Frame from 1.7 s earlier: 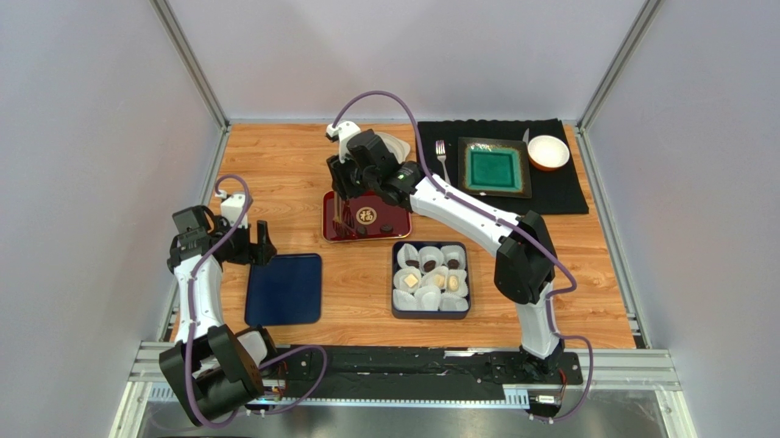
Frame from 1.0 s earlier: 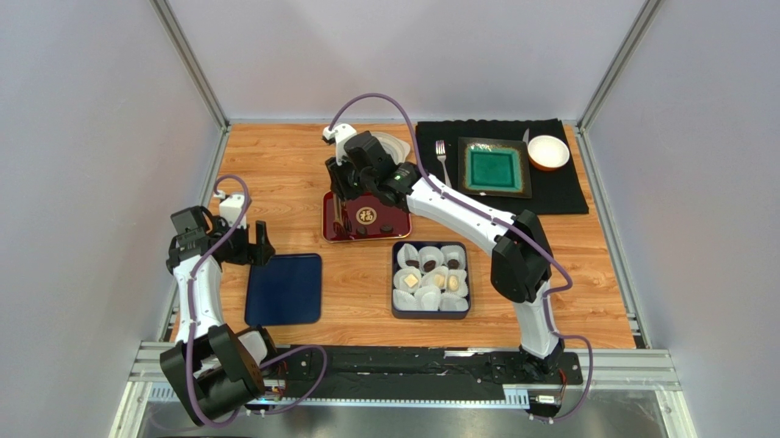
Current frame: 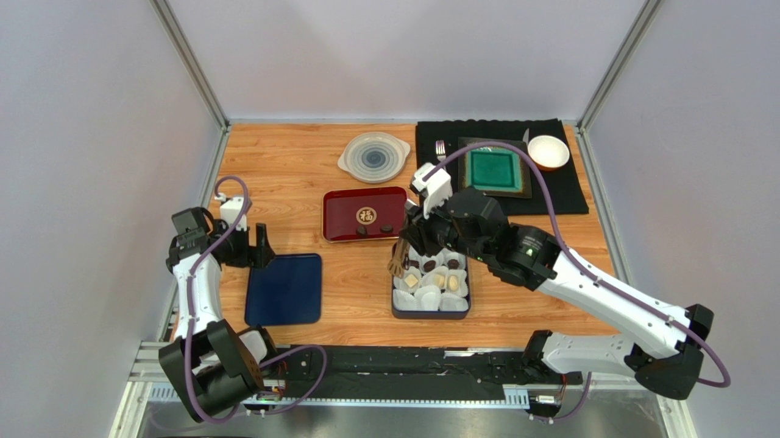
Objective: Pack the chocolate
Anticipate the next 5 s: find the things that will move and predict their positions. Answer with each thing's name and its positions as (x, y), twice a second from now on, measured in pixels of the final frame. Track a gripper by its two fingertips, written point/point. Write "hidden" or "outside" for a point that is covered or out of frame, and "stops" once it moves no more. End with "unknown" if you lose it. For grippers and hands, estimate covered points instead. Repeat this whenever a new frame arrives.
brown tongs: (405, 247) (411, 263) (410, 265) (408, 266) (408, 266) (402, 256) (379, 225) (363, 208) (357, 204) stops
dark chocolate piece: (397, 269) (405, 289) (403, 292) (402, 294) stops
robot's right gripper: (401, 232)/(407, 226) (407, 250)/(414, 244) (406, 252)/(413, 247) (404, 254)/(412, 247) (403, 255)/(411, 248) (402, 252)/(410, 245) (367, 213)/(374, 207) (350, 185)/(357, 179) stops

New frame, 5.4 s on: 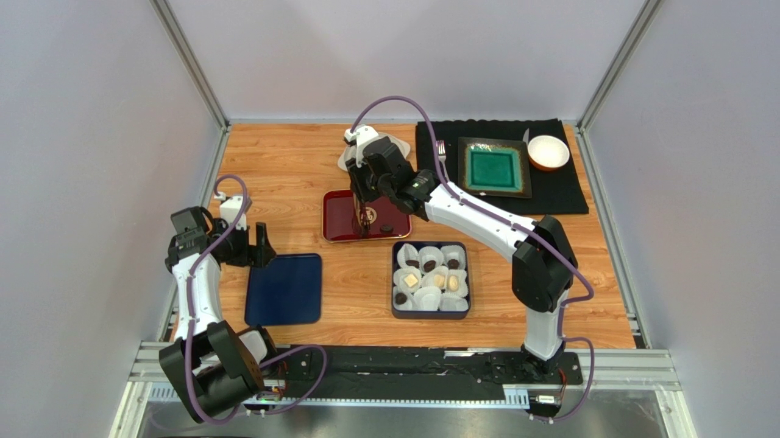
brown tongs: (360, 204) (366, 192) (421, 236) (433, 259) (435, 266) (434, 266) (433, 264) (419, 233) (393, 206) (385, 200) (383, 197)
dark chocolate piece: (364, 229) (364, 214) (412, 261) (428, 287) (432, 295) (431, 297) stops
robot's right gripper: (354, 186)/(361, 183) (363, 168)/(370, 164) (419, 219)/(426, 214) (433, 252)/(440, 247) (433, 251)/(440, 247) (431, 252)/(439, 247) (431, 251)/(441, 245) (415, 218)/(421, 215) (388, 176)/(394, 174) (375, 181)/(385, 176) (377, 174)/(388, 169)

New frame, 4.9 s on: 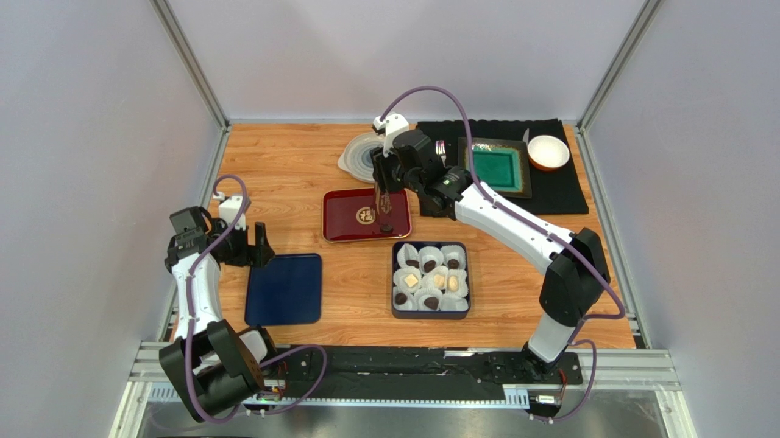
brown tongs: (383, 196) (384, 200) (385, 202) (386, 202) (390, 198) (391, 185) (416, 193) (445, 233) (451, 258) (454, 264) (460, 264)
dark chocolate piece: (386, 229) (386, 229) (386, 229) (390, 228) (394, 225) (394, 212) (415, 218) (439, 262) (445, 291) (447, 298) (452, 300)
robot's right gripper: (377, 175)/(387, 169) (379, 176)/(389, 171) (379, 179)/(390, 174) (379, 182)/(390, 177) (385, 180)/(391, 177) (387, 166)/(393, 163) (407, 163)/(414, 160) (447, 215)/(453, 212) (450, 244)/(457, 241) (453, 247)/(460, 244) (456, 250)/(465, 247)

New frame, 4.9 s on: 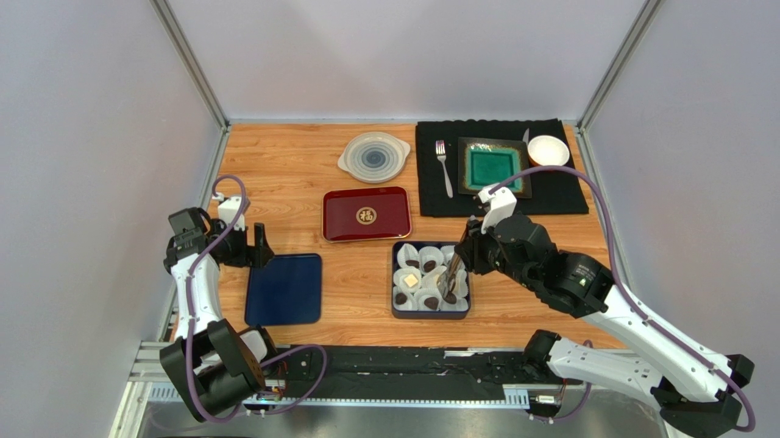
brown tongs: (457, 265) (469, 259) (486, 254) (517, 257) (505, 267) (498, 270) stops
dark blue square lid: (284, 290) (284, 290) (284, 290) (284, 290) (284, 290) (284, 290) (284, 290) (284, 290) (283, 295) (278, 291) (268, 256)
robot's left gripper: (246, 250)/(273, 254) (246, 250)/(273, 254) (245, 250)/(273, 253) (245, 249)/(273, 253) (248, 252)/(275, 256) (244, 258)/(270, 263) (240, 268)/(266, 273) (241, 266)/(264, 271) (252, 266)/(264, 268) (260, 269)/(260, 269) (237, 210)/(237, 210)
robot's right gripper: (457, 248)/(464, 245) (458, 249)/(466, 246) (488, 232)/(494, 231) (518, 236)/(525, 237) (507, 239)/(512, 240) (496, 243)/(509, 246) (488, 241)/(522, 250) (489, 217)/(524, 227) (498, 188)/(522, 197) (476, 182)/(504, 189) (432, 185)/(464, 189)

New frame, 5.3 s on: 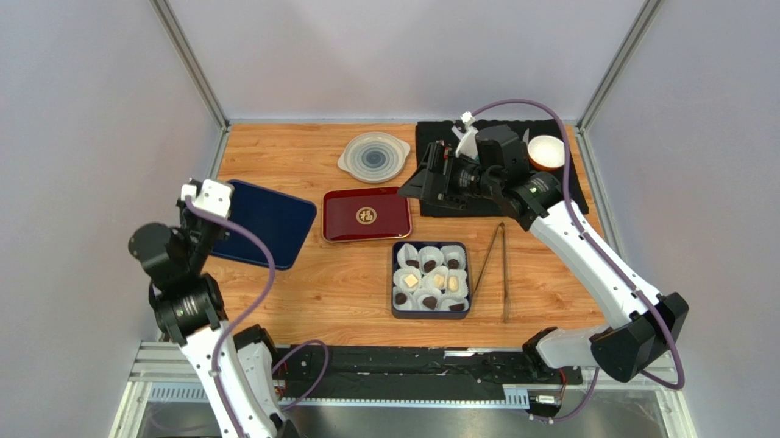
dark blue square lid: (261, 224) (228, 184) (221, 188) (215, 187) (216, 181) (221, 173) (235, 138) (333, 107) (415, 187) (428, 239) (425, 254)
robot's left gripper: (223, 185)/(223, 185) (210, 157)/(210, 157) (236, 179)/(236, 179) (237, 183)/(237, 183) (241, 189)/(241, 189) (250, 198)/(250, 198) (245, 202)/(251, 197) (192, 186)/(212, 194) (245, 255)/(272, 268) (289, 232)/(315, 246) (287, 228)/(315, 242)
robot's right gripper: (399, 192)/(426, 199) (351, 180)/(373, 195) (301, 176)/(315, 199) (272, 171)/(282, 203) (249, 140)/(253, 176) (246, 155)/(247, 161) (264, 122)/(264, 125) (355, 92)/(356, 94) (430, 185)/(431, 186) (435, 230)/(436, 231) (437, 240)/(438, 241)

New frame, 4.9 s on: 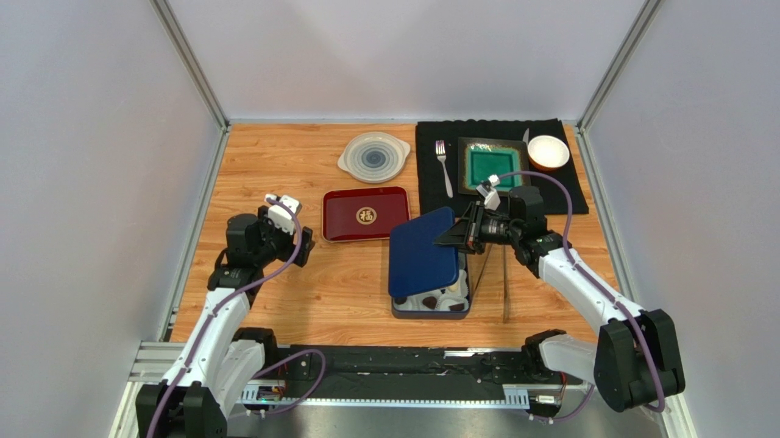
dark blue square lid: (424, 253) (429, 259) (432, 269) (437, 277) (446, 276) stops
robot's right gripper: (434, 240)/(435, 241) (442, 248)/(443, 250) (450, 268)/(454, 271) (453, 274)/(463, 281) (462, 266)/(483, 277) (489, 251)/(497, 254) (482, 241)/(489, 243) (480, 246)/(486, 248) (480, 256)/(486, 258) (483, 255)/(489, 257) (477, 235)/(495, 243)

